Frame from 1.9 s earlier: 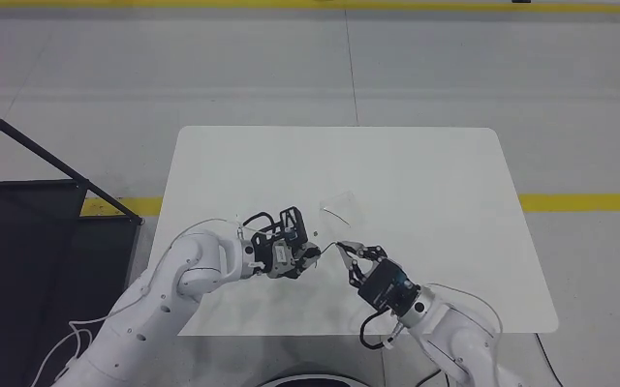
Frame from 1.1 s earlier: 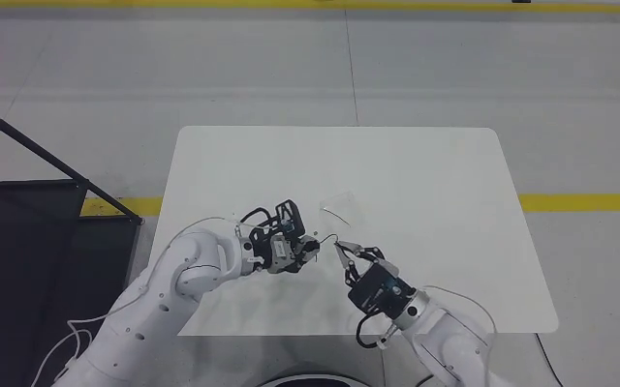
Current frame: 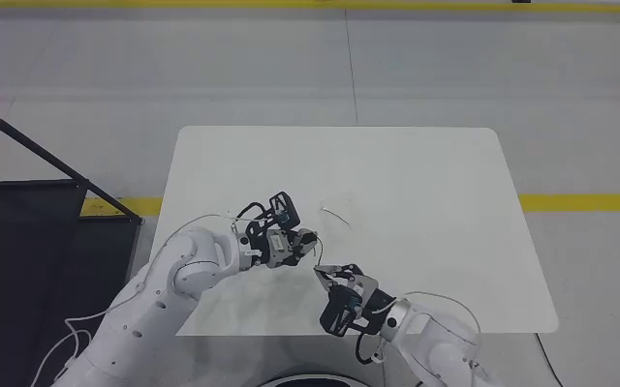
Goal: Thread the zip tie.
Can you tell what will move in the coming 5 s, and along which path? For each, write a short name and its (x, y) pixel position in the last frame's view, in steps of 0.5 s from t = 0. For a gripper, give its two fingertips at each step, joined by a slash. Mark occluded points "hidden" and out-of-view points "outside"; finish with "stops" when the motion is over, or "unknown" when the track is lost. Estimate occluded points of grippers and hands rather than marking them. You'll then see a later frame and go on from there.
black zip tie: (320, 247) (316, 251) (318, 252) (320, 255) (320, 259) (322, 261) stops
robot's left gripper: (317, 240)/(318, 241) (318, 241)/(318, 242) (319, 244)/(319, 244) (320, 247)/(321, 247) (321, 250)/(321, 251) (322, 254)/(322, 254) (323, 257)/(323, 258) (324, 260)/(324, 261) (324, 261)/(324, 262) (324, 263)/(324, 263) (322, 255)/(322, 256)
robot's right gripper: (314, 267)/(314, 266) (313, 271)/(313, 271) (315, 270)/(315, 269) (313, 276)/(313, 276) (313, 278)/(313, 278) (312, 282)/(312, 282) (314, 279)/(314, 278) (321, 270)/(321, 269) (321, 271)/(321, 270) (319, 272)/(319, 272) (321, 279)/(321, 278)

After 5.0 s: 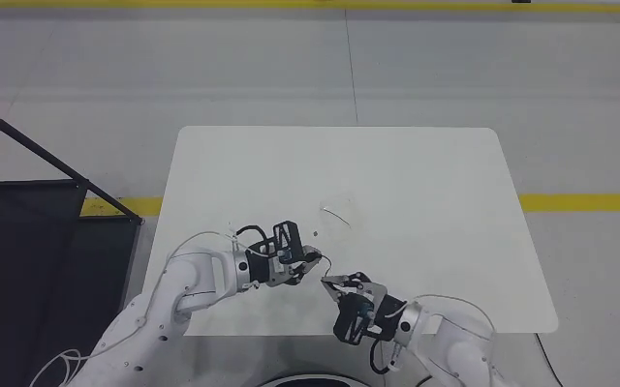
black zip tie: (326, 260) (325, 263) (323, 266) (324, 258) (318, 252) (313, 248) (315, 254) (315, 257) (314, 256) (314, 256) (317, 266)
robot's left gripper: (322, 255)/(322, 256) (323, 257)/(323, 258) (323, 255)/(323, 256) (321, 250)/(321, 251) (319, 245)/(319, 246) (319, 238)/(319, 238) (322, 244)/(323, 245) (322, 247)/(323, 248) (323, 247)/(324, 248) (323, 247)/(323, 247) (314, 232)/(325, 263)
robot's right gripper: (321, 279)/(321, 278) (321, 283)/(321, 282) (318, 288)/(324, 273) (320, 293)/(334, 262) (323, 293)/(343, 253) (328, 300)/(353, 243) (325, 287)/(351, 237) (320, 260)/(322, 255) (317, 265)/(325, 249) (319, 258)/(319, 258) (324, 255)/(324, 255)

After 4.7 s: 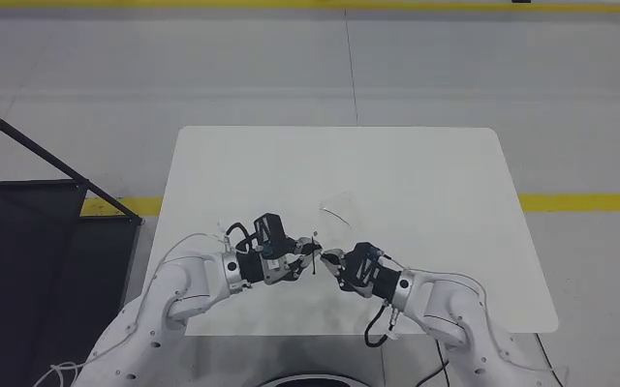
black zip tie: (314, 255) (319, 273) (322, 284) (319, 272) (318, 273) (318, 268) stops
robot's left gripper: (321, 243)/(324, 250) (313, 232)/(323, 263) (303, 226)/(314, 255) (286, 212)/(314, 275) (289, 216)/(298, 266) (300, 226)/(290, 260) (318, 243)/(301, 242) (323, 251)/(314, 248) stops
robot's right gripper: (320, 258)/(320, 257) (324, 259)/(324, 258) (314, 285)/(314, 284) (313, 286)/(313, 285) (312, 287)/(312, 287) (315, 284)/(315, 284) stops

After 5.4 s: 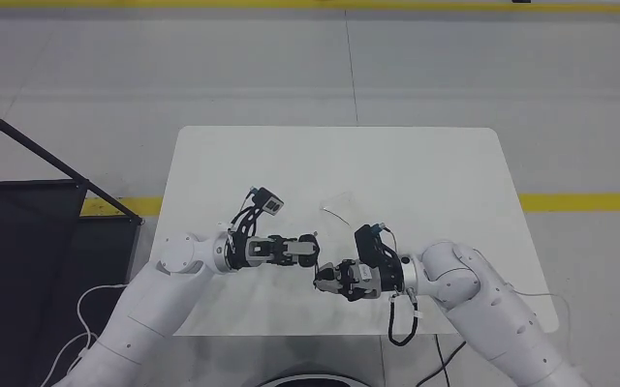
black zip tie: (317, 264) (316, 264) (314, 260) (311, 253) (310, 249) (315, 255) (319, 261) (322, 265) (322, 269) (322, 278) (323, 266)
robot's left gripper: (321, 248)/(314, 246) (321, 249)/(315, 246) (320, 248)/(319, 248) (313, 242)/(313, 242) (313, 242)/(313, 242) (316, 247)/(315, 247) (318, 257)/(317, 256) (316, 262)/(316, 262) (312, 271)/(312, 271) (311, 275)/(311, 275) (305, 237)/(305, 237)
robot's right gripper: (313, 283)/(313, 282) (313, 283)/(313, 283) (313, 284)/(313, 283) (317, 283)/(317, 283) (320, 287)/(320, 286) (326, 281)/(326, 280) (330, 276)/(330, 276) (335, 273)/(335, 272) (339, 268)/(339, 268) (341, 270)/(341, 269) (345, 274)/(343, 259)

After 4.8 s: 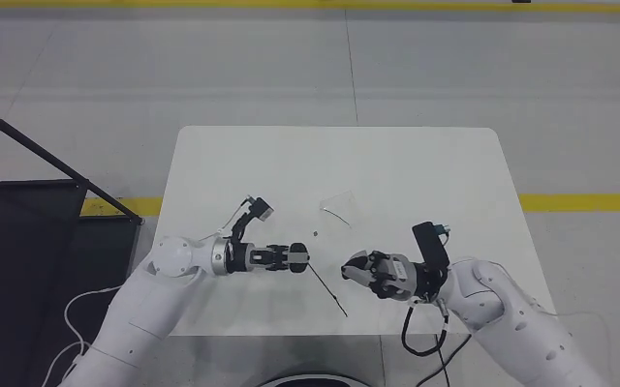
black zip tie: (327, 288) (316, 232) (324, 217) (329, 212) (332, 207) (330, 202) (332, 207) (336, 206) (337, 209) stops
robot's left gripper: (310, 256)/(310, 256) (298, 212)/(298, 212) (313, 197)/(313, 198) (315, 192)/(315, 192) (330, 200)/(330, 200) (328, 204)/(329, 205) (333, 209)/(334, 209) (342, 216)/(342, 217) (342, 212)/(346, 227) (336, 203)/(348, 241) (333, 198)/(353, 246)
robot's right gripper: (342, 269)/(342, 268) (353, 269)/(352, 258) (383, 278)/(378, 234) (390, 293)/(383, 227) stops

